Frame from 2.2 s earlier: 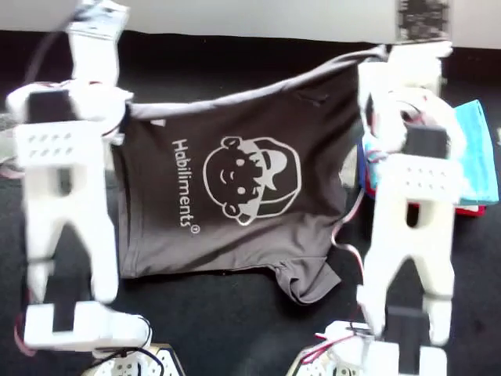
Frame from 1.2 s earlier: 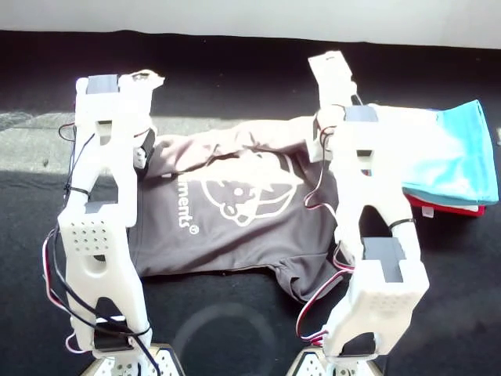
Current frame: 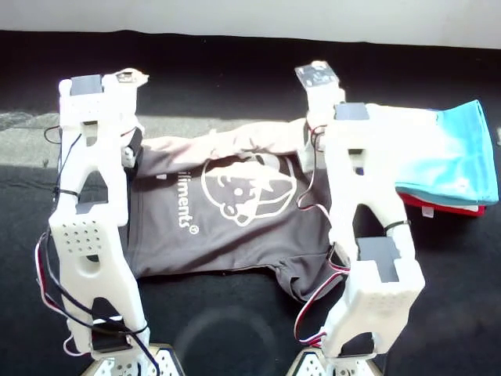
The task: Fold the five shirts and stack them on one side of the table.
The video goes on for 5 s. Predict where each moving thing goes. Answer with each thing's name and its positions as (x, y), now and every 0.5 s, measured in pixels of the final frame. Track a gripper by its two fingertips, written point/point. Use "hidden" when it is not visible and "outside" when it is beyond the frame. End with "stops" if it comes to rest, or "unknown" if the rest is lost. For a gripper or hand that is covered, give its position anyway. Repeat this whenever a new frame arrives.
left gripper: (123, 169)/(133, 172) (123, 154)/(132, 156) (124, 138)/(131, 140) (124, 128)/(130, 129) stops
right gripper: (306, 157)/(330, 155) (302, 156)/(324, 153) (298, 154)/(318, 151) (306, 136)/(319, 135) (315, 108)/(323, 107) (310, 122)/(325, 121) (308, 133)/(319, 132) (312, 110)/(321, 109) (312, 123)/(327, 121) stops

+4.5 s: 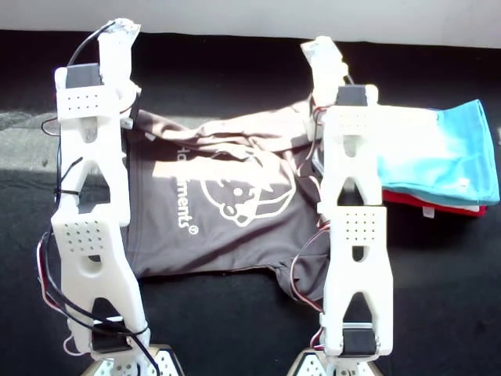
dark gray printed T-shirt: (236, 194) (236, 194) (236, 194) (237, 194) (239, 195) (239, 196) (237, 196) (240, 196) (241, 197) (244, 199) (246, 205)
left gripper: (124, 125)/(131, 126) (124, 125)/(131, 126) (124, 125)/(131, 126) (124, 125)/(131, 126) (129, 125)/(135, 126) (137, 125)/(143, 125) (139, 125)/(145, 125) (139, 125)/(145, 125) (146, 138)/(152, 139) (149, 171)/(155, 173) (144, 192)/(150, 194)
right gripper: (312, 123)/(327, 121) (312, 125)/(327, 123) (312, 120)/(323, 119) (320, 122)/(328, 121) (331, 132)/(339, 133) (330, 147)/(343, 148) (319, 149)/(330, 149) (335, 141)/(343, 142) (346, 121)/(353, 122) (355, 100)/(362, 100) (364, 110)/(371, 111)

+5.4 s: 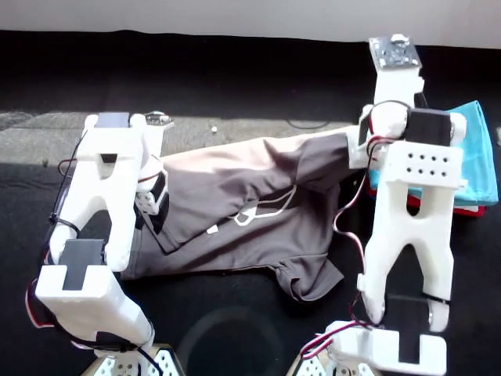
dark gray printed T-shirt: (244, 211) (245, 211) (245, 211) (245, 211) (245, 211) (244, 206) (241, 194) (238, 182) (227, 155) (215, 128) (210, 106)
left gripper: (152, 230)/(158, 232) (159, 235)/(176, 237) (162, 238)/(187, 240) (160, 239)/(188, 241) (157, 240)/(188, 242) (148, 220)/(177, 222) (128, 170)/(148, 172) (107, 120)/(118, 121) (84, 67)/(91, 67) (65, 35)/(72, 34) (43, 18)/(51, 16)
right gripper: (361, 148)/(368, 149) (357, 159)/(364, 160) (355, 165)/(362, 166) (355, 165)/(362, 166) (355, 165)/(362, 166) (358, 152)/(366, 153) (366, 119)/(374, 120) (374, 87)/(382, 88) (376, 37)/(384, 37) (370, 5)/(378, 5) (386, 0)/(395, 0)

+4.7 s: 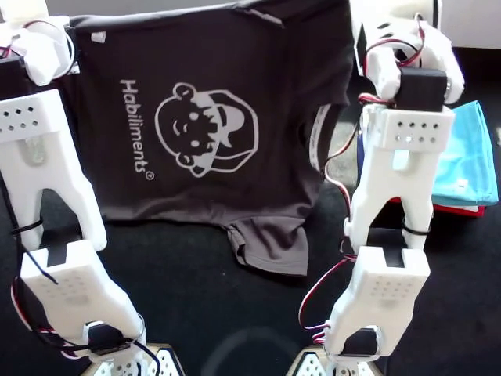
dark gray printed T-shirt: (211, 119) (216, 102) (244, 111) (252, 152) (257, 169) (235, 166) (228, 168) (227, 172) (230, 179) (233, 186) (236, 194)
left gripper: (59, 28)/(67, 27) (31, 21)/(39, 20) (3, 56)/(12, 54) (1, 83)/(9, 80) (7, 114)/(16, 111) (54, 104)/(62, 102) (81, 99)/(89, 98) (102, 98)/(109, 98) (107, 132)/(114, 133) (109, 175)/(116, 177) (111, 205)/(118, 207)
right gripper: (366, 0)/(375, 0) (406, 0)/(416, 0) (464, 4)/(475, 4) (493, 17)/(499, 20) (487, 6)/(498, 9) (382, 28)/(391, 28) (344, 47)/(352, 47) (329, 63)/(337, 63) (327, 85)/(335, 85) (329, 109)/(337, 109) (333, 156)/(341, 156)

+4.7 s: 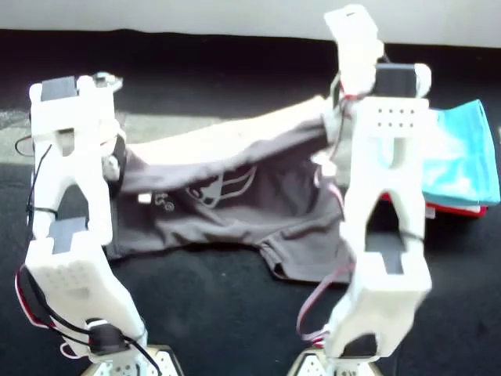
dark gray printed T-shirt: (235, 190) (236, 197) (238, 204) (238, 205) (238, 205) (237, 204) (236, 196) (238, 183) stops
left gripper: (110, 193)/(117, 194) (112, 214)/(119, 215) (115, 235)/(122, 236) (109, 230)/(125, 232) (108, 207)/(130, 209) (110, 178)/(128, 179) (105, 161)/(113, 161) (102, 141)/(111, 140) (99, 151)/(114, 148) (114, 189)/(127, 188) (127, 220)/(137, 220)
right gripper: (330, 119)/(337, 119) (335, 181)/(343, 181) (341, 243)/(349, 243) (341, 245)/(357, 246) (329, 214)/(352, 213) (307, 173)/(326, 170) (304, 156)/(313, 154) (315, 132)/(326, 131) (317, 117)/(335, 116) (308, 147)/(327, 146) (295, 188)/(313, 185)

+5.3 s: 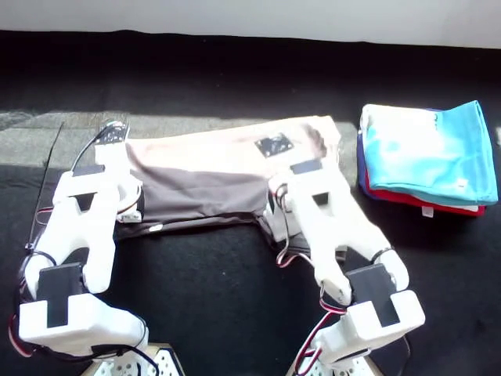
dark gray printed T-shirt: (238, 183) (238, 186) (238, 186) (238, 186) (237, 185) (233, 179) (222, 171) (219, 169) stops
right gripper: (276, 239)/(290, 232) (264, 250)/(275, 244) (295, 247)/(305, 237) (298, 268)/(311, 251) (302, 253)/(309, 247) (317, 212)/(323, 206) (305, 158)/(312, 153) (300, 146)/(311, 142) (302, 163)/(321, 160) (297, 140)/(306, 139) (312, 144)/(322, 142)

